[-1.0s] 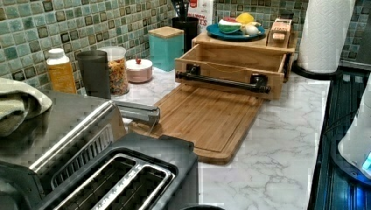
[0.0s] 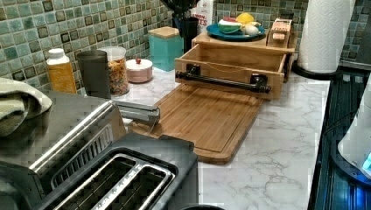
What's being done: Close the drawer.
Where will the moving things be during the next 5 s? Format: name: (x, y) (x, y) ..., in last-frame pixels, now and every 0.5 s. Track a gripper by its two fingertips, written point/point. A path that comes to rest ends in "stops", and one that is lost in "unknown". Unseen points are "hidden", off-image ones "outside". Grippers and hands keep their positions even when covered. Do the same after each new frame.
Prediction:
wooden drawer with black handle: (232, 70) (232, 70) (232, 70) (232, 70) (232, 70) (233, 70) (235, 67) (239, 60) (243, 55) stops
black robot gripper: (185, 37)/(187, 37) (189, 54)/(192, 54) (193, 67)/(196, 67) (195, 78)/(199, 78) (198, 88)/(201, 88) (203, 92)/(207, 92) (212, 86)/(215, 86) (219, 78)/(222, 77) (225, 68)/(228, 68) stops

